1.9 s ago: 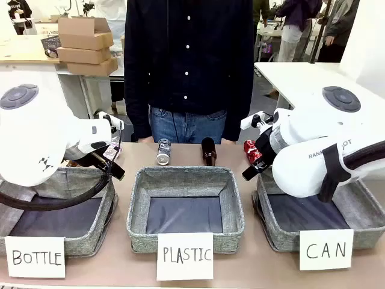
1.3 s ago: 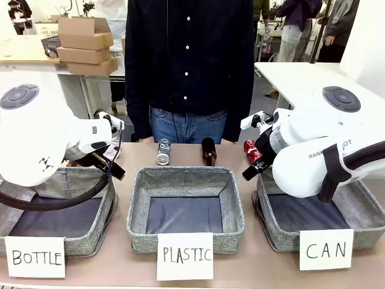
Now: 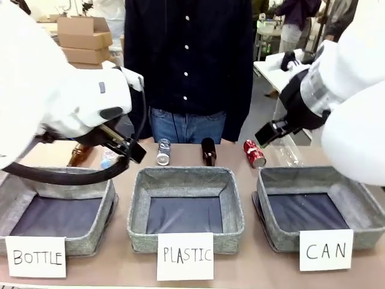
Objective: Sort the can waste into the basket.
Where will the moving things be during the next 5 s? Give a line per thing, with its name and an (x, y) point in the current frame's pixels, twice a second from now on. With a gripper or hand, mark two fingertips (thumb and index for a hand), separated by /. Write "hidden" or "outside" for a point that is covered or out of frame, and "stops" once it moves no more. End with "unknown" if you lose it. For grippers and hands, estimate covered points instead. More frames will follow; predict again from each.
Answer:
hand on the left: (152, 147)/(146, 153) (152, 147)/(146, 153) (152, 147)/(146, 153) (150, 147)/(145, 153) (150, 147)/(145, 153) (149, 146)/(144, 152) (150, 146)/(144, 152) (150, 145)/(145, 152) (166, 118)/(164, 128) outside outside
hand on the right: (221, 148)/(227, 154) (221, 148)/(227, 154) (221, 148)/(226, 154) (220, 147)/(225, 154) (206, 129)/(212, 140) (199, 142)/(216, 150) outside outside outside outside outside
robot's left gripper: (136, 159)/(107, 142) (150, 171)/(125, 156) (69, 86)/(79, 106) (12, 56)/(27, 87) (1, 42)/(23, 77) (1, 45)/(22, 79) (8, 52)/(20, 79) (33, 113)/(16, 108) (27, 110)/(9, 102) (44, 108)/(26, 104) (54, 109)/(39, 108)
robot's right gripper: (292, 131)/(261, 142) (290, 140)/(259, 145) (315, 128)/(302, 102) (341, 110)/(339, 74) stops

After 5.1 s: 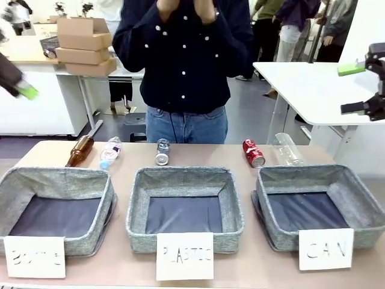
hand on the left: outside outside outside outside (83, 209)/(57, 207) (120, 168)/(107, 172) (138, 144)/(133, 151) (139, 144)/(134, 151) (140, 144)/(135, 151) outside outside
hand on the right: outside outside outside outside (225, 143)/(231, 145) (218, 143)/(224, 147) (211, 142)/(216, 146) (210, 143)/(215, 147) (226, 139)/(234, 141) (262, 129)/(275, 129) (275, 141)/(299, 145)
robot's left gripper: (41, 101)/(27, 98) (0, 84)/outside (0, 84)/outside (0, 84)/outside outside (6, 87)/(0, 77) (76, 101)/(65, 98) (148, 128)/(135, 126) (157, 130)/(144, 129) (168, 143)/(153, 144) (171, 153)/(155, 152)

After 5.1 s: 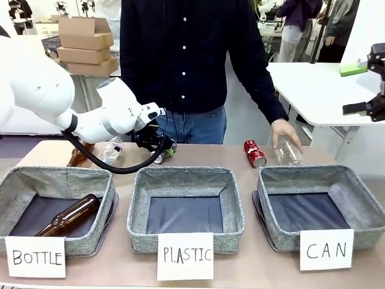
large clear plastic bottle: (288, 151) (263, 77) hidden (191, 170) (183, 207) (184, 208) stops
black drink can: (164, 152) (161, 151) (161, 146) (137, 128) (120, 143) (155, 164) (189, 186) (255, 204) (278, 191) (301, 177) (317, 171)
hand on the right: (274, 147)/(301, 152) (242, 76)/(265, 99) outside (189, 149)/(215, 179) (189, 176)/(207, 194) (200, 160)/(212, 171) (212, 144)/(217, 149) (214, 143)/(218, 146) outside outside outside
robot's left gripper: (170, 154)/(157, 153) (169, 151)/(161, 151) (169, 146)/(161, 145) (154, 119)/(149, 119) (116, 154)/(113, 148) (113, 164)/(110, 155) (167, 182)/(167, 172) (275, 215)/(278, 202) (306, 196)/(309, 183) (303, 192)/(306, 180) (322, 184)/(325, 158)
robot's right gripper: (342, 110)/(340, 72) (342, 110)/(340, 72) (342, 110)/(340, 72) (342, 109)/(340, 72) (342, 109)/(341, 72) (342, 109)/(341, 72) (379, 114)/(370, 81) outside outside outside outside

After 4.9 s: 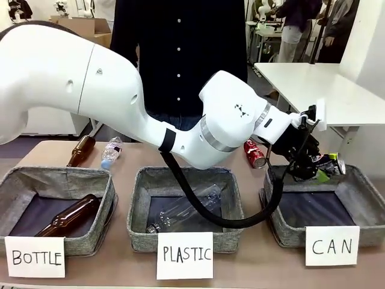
small plastic bottle with blue cap: (111, 152) hidden hidden hidden hidden hidden hidden hidden hidden (163, 104) (149, 196)
black drink can: (319, 167) (306, 189) (301, 197) stops
hand on the left: outside (155, 121)/(146, 127) (169, 49)/(162, 51) outside outside outside outside outside outside (175, 112)/(148, 124) (165, 171)/(145, 179)
robot's left gripper: (325, 180)/(327, 162) (317, 186)/(320, 164) (300, 189)/(300, 164) (282, 178)/(276, 154) (282, 178)/(276, 154) (287, 175)/(276, 154) (257, 120)/(246, 123) (153, 98)/(150, 131) outside/(40, 46) outside/(70, 60) outside/(68, 60)
robot's right gripper: outside outside outside outside (369, 121)/(357, 93) (374, 125)/(362, 98) (370, 129)/(360, 103) (336, 135)/(324, 110) (261, 118)/(254, 82) stops

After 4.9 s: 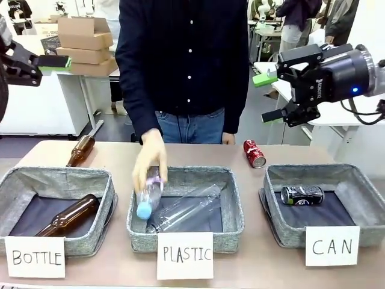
amber glass bottle: (81, 152) (81, 152) (81, 152) (81, 152) (81, 152) (81, 152) (103, 132) (182, 52) hidden hidden (39, 212)
small plastic bottle with blue cap: (149, 193) (149, 207) (149, 213) stops
red soda can: (254, 154) (254, 154) (254, 154) (254, 154) (254, 153) (253, 153) (251, 153) (252, 153) (260, 152) (288, 154) (316, 157)
hand on the left: (164, 181)/(141, 190) (168, 131)/(162, 139) (155, 128)/(152, 135) (140, 144)/(134, 151) (143, 142)/(138, 148) (114, 145)/(99, 149) (111, 130)/(96, 130) (169, 39)/(180, 44) (158, 17)/(161, 16) (116, 97)/(102, 96) (73, 177)/(43, 177)
hand on the right: (224, 143)/(229, 148) (219, 144)/(225, 149) (213, 143)/(218, 148) (208, 143)/(213, 147) (210, 143)/(215, 147) (215, 144)/(221, 149) (219, 144)/(225, 149) (218, 144)/(223, 149) (218, 144)/(224, 148) stops
robot's right gripper: (263, 118)/(255, 83) (264, 119)/(255, 85) (286, 121)/(262, 115) (289, 120)/(264, 116) (272, 141)/(251, 144) (263, 152)/(242, 152) (255, 157)/(246, 157) (250, 157)/(248, 157) (256, 155)/(247, 155) (287, 137)/(278, 136) (328, 169)/(319, 167)

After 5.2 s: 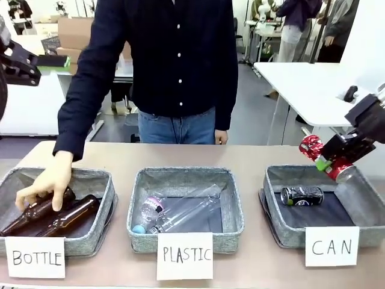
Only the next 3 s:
red soda can: (327, 158) (313, 210) (312, 219) stops
hand on the left: (57, 210)/(20, 209) (111, 131)/(99, 138) (137, 143)/(131, 150) (135, 146)/(129, 153) (141, 145)/(135, 152) (150, 144)/(144, 151) (150, 144)/(144, 151)
hand on the right: (217, 143)/(223, 145) (214, 144)/(219, 148) (205, 143)/(210, 148) (207, 144)/(212, 148) (211, 144)/(216, 148) (218, 144)/(223, 150) (217, 144)/(222, 150)
robot's right gripper: (331, 168)/(316, 166) (329, 159)/(311, 158) (320, 155)/(301, 154) (299, 114)/(303, 90) (302, 87)/(323, 49) (304, 91)/(322, 54) (305, 91)/(323, 54)

